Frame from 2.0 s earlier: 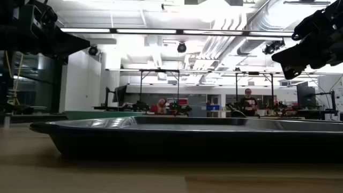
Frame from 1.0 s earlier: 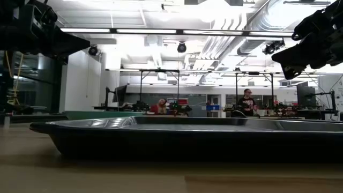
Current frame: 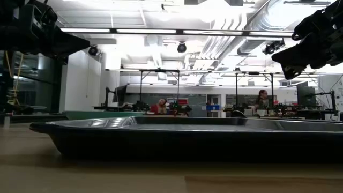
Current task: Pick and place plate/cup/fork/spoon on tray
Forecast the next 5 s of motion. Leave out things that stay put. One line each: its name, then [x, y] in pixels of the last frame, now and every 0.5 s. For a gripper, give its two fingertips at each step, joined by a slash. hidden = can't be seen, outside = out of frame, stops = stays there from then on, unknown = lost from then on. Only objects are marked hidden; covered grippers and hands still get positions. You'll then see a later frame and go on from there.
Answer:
robot's right gripper: [273, 60]/[273, 60] [273, 60]/[273, 60] [273, 60]/[273, 60] [273, 60]/[273, 60] [273, 59]/[273, 59] [266, 20]/[266, 20] [253, 48]/[257, 53] [252, 75]/[258, 77] [256, 84]/[264, 87] [265, 100]/[275, 101] [271, 123]/[280, 122]

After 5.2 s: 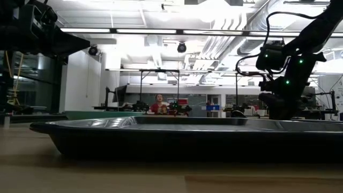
iridescent metal fork: hidden hidden hidden hidden [266, 108] [245, 84] [235, 62] [225, 47] [200, 35] [173, 25] [163, 25]
robot's left gripper: [90, 45]/[90, 45] [90, 45]/[90, 45] [90, 45]/[90, 45] [90, 45]/[90, 45] [90, 45]/[90, 45] [90, 45]/[90, 45] [90, 45]/[90, 45] [91, 28]/[91, 28] [115, 22]/[112, 11] outside outside
robot's right gripper: [271, 125]/[280, 124] [272, 126]/[281, 125] [273, 127]/[283, 126] [277, 128]/[281, 127] [260, 105]/[260, 105] [237, 87]/[237, 87] [223, 51]/[223, 51] [219, 36]/[219, 36] [186, 20]/[186, 20] outside [149, 1]/[149, 1]

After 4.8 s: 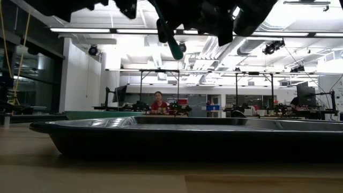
iridescent metal fork: [164, 24] [163, 27] [154, 32] [145, 40] [158, 45] [165, 47] [167, 46] [168, 46] [188, 59] [201, 59] [171, 19]
robot's left gripper: outside outside outside [141, 20]/[141, 20] [153, 12]/[153, 12] [159, 13]/[159, 13] [160, 11]/[160, 11] [160, 10]/[160, 9] outside [133, 26]/[132, 15] [166, 32]/[165, 19]
robot's right gripper: outside [149, 3]/[149, 3] [153, 13]/[151, 18] [167, 39]/[167, 44] [163, 38]/[164, 43] [157, 21]/[159, 29] [157, 20]/[158, 25] [157, 19]/[157, 20] [176, 40]/[176, 40] [196, 26]/[196, 26] outside

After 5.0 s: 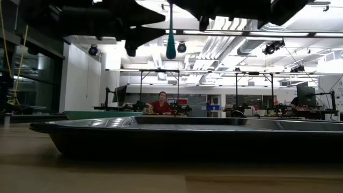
iridescent metal fork: [171, 19] [167, 13] [167, 16] [157, 25] [148, 34] [142, 44] [143, 55] [145, 57] [147, 59] stops
robot's left gripper: [166, 32]/[165, 19] [176, 42]/[177, 31] [175, 47]/[175, 47] [160, 57]/[160, 57] [137, 70]/[137, 70] [130, 57]/[130, 57] [118, 54]/[118, 54] [122, 58]/[122, 58] [125, 60]/[125, 60] [127, 61]/[127, 61] [129, 61]/[129, 63]
robot's right gripper: outside outside outside [174, 8]/[175, 14] [182, 24]/[186, 33] [182, 25]/[186, 35] [183, 28]/[187, 42] [184, 48]/[191, 60] [174, 55]/[181, 68] [175, 57]/[178, 64] [177, 62]/[177, 62]

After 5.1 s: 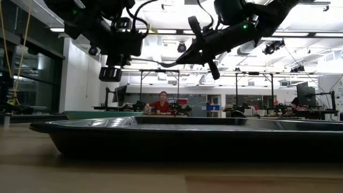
iridescent metal fork: [147, 61] [160, 61] [181, 61] [193, 72] [196, 90] [190, 106] [186, 117] [187, 120] stops
robot's left gripper: [131, 60]/[131, 63] [134, 52]/[133, 64] [138, 50]/[139, 64] outside [135, 2]/outside [134, 0]/outside [134, 0]/outside [134, 0]/outside [134, 1]/outside [134, 7]/outside [135, 13]/[134, 2]
robot's right gripper: [177, 62]/[177, 62] [190, 62]/[190, 62] [210, 51]/[210, 51] [225, 55]/[225, 55] [228, 79]/[228, 79] [223, 101]/[223, 101] [219, 116]/[219, 116] [219, 116]/[220, 118] [216, 100]/[223, 107] [223, 76]/[227, 84] [224, 76]/[227, 83]

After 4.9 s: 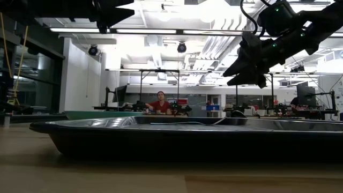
teal plate: [104, 116] [104, 116] [104, 116] [104, 116] [104, 116] [104, 116] [103, 116] [124, 85] [170, 43] [217, 86] [211, 105]
robot's left gripper: [134, 11]/[134, 1] [135, 14]/[134, 3] [133, 38]/[136, 33] [107, 87]/[110, 86] [103, 106]/[104, 107] [98, 121]/[98, 124] [99, 121]/[99, 124] [125, 85]/[125, 85] [158, 37]/[157, 37] [188, 90]/[188, 91] [170, 114]/[170, 115]
robot's right gripper: [223, 76]/[227, 84] [224, 76]/[227, 84] [224, 77]/[227, 84] [224, 78]/[228, 85] [224, 78]/[228, 85] [224, 78]/[228, 85] [224, 78]/[228, 85] [224, 78]/[228, 85] [225, 50]/[229, 59] [235, 58]/[239, 66] [235, 59]/[239, 67]

